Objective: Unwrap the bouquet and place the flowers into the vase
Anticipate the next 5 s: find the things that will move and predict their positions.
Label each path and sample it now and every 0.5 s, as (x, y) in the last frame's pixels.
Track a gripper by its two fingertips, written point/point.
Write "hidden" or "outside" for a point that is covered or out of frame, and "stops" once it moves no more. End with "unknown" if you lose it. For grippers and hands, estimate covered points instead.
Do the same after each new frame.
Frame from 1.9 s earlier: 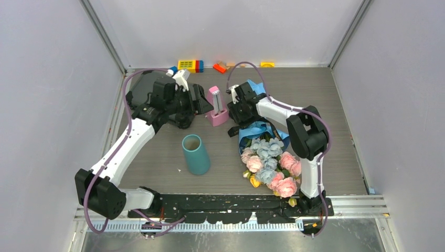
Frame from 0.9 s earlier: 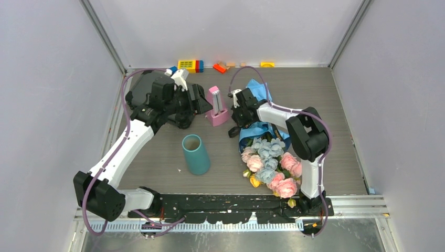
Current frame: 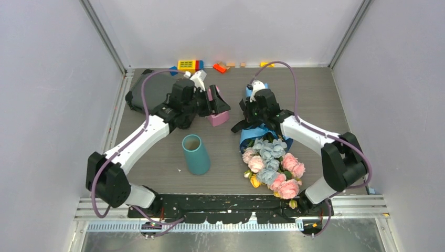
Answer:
robot's left gripper: (217, 110)/(229, 107) (230, 105)/(241, 101) (240, 104)/(251, 101) (250, 107)/(250, 107) (249, 106)/(249, 106) (248, 106)/(249, 105) (248, 106)/(249, 106) (249, 106)/(249, 106) (247, 106)/(248, 106) (242, 105)/(243, 105) (237, 108)/(237, 108)
robot's right gripper: (245, 113)/(245, 113) (249, 114)/(249, 114) (249, 114)/(249, 114) (247, 115)/(253, 114) (267, 111)/(281, 113) (271, 128)/(284, 131) (271, 129)/(281, 131) (277, 126)/(277, 126) (277, 116)/(277, 116) (282, 116)/(282, 116) (289, 114)/(289, 114)

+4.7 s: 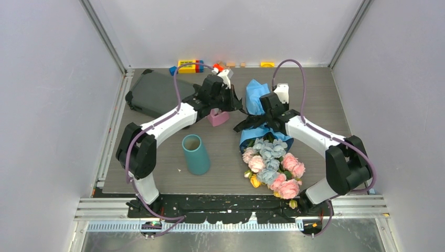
black ribbon: (254, 121) (255, 120) (255, 119) (255, 119) (255, 120) (252, 121) (249, 122) (248, 121) (246, 120) (244, 120) (241, 121)
robot's left gripper: (241, 105)/(241, 105) (234, 109)/(235, 109) (228, 105)/(228, 105) (219, 105)/(219, 105) (210, 107)/(210, 107) (202, 107)/(203, 107) (196, 107)/(196, 107) (187, 107)/(188, 107) (176, 107)/(177, 107) (167, 108)/(167, 108) (159, 114)/(159, 114)
robot's right gripper: (284, 114)/(284, 114) (294, 114)/(294, 114) (303, 113)/(303, 113) (311, 115)/(311, 115) (316, 117)/(316, 117) (321, 119)/(321, 119) (325, 120)/(325, 120) (328, 123)/(328, 123) (332, 124)/(332, 124) (335, 124)/(335, 124) (337, 124)/(337, 124)

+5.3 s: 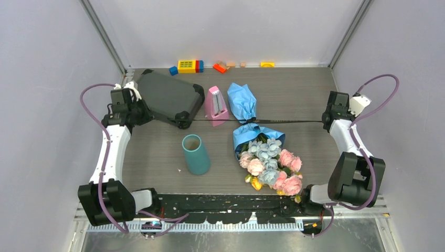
black ribbon: (241, 121) (239, 121) (237, 123) (235, 126) stops
robot's left gripper: (153, 116)/(153, 116) (147, 117)/(147, 117) (140, 119)/(140, 119) (128, 123)/(139, 119) (155, 110)/(173, 107) (173, 103)/(189, 101) (169, 103)/(186, 102) stops
robot's right gripper: (343, 125)/(343, 125) (347, 128)/(347, 128) (349, 130)/(349, 130) (348, 127)/(353, 133) (316, 112)/(327, 121) (253, 113)/(259, 114) (251, 121)/(256, 121) (251, 123)/(255, 123) (248, 122)/(253, 121) (250, 122)/(250, 122) (248, 117)/(248, 117)

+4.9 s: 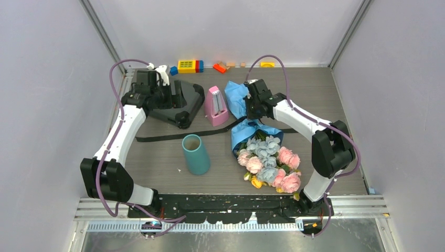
robot's left gripper: (169, 104)/(186, 103) (169, 104)/(186, 103) (169, 104)/(186, 103) (169, 104)/(186, 103) (169, 105)/(186, 104) (169, 105)/(186, 104) (183, 107)/(199, 108) (218, 110)/(231, 114) (231, 113)/(244, 115) (235, 117)/(246, 120) (235, 120)/(245, 123)
robot's right gripper: (248, 117)/(248, 117) (247, 116)/(248, 116) (245, 118)/(248, 117) (247, 117)/(252, 116) (250, 117)/(250, 117) (246, 115)/(246, 115) (250, 113)/(252, 113) (256, 116)/(261, 116) (251, 114)/(256, 114) (250, 116)/(255, 116) (252, 118)/(256, 118)

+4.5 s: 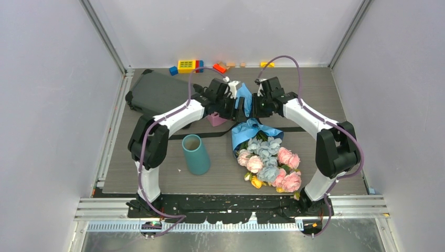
robot's left gripper: (235, 118)/(246, 120) (235, 120)/(245, 123) (241, 123)/(242, 123) (240, 128)/(241, 128) (240, 120)/(244, 122) (240, 120)/(246, 122) (243, 124)/(247, 125) (244, 126)/(247, 127) stops

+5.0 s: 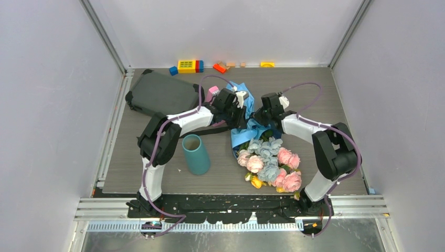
robot's left gripper: (244, 127)/(247, 128) (241, 119)/(248, 122) (247, 114)/(253, 117) (246, 118)/(251, 120) (246, 117)/(250, 119) (247, 117)/(251, 118) (249, 118)/(249, 119) (246, 119)/(246, 119) stops
robot's right gripper: (254, 117)/(254, 117) (260, 117)/(260, 117) stops

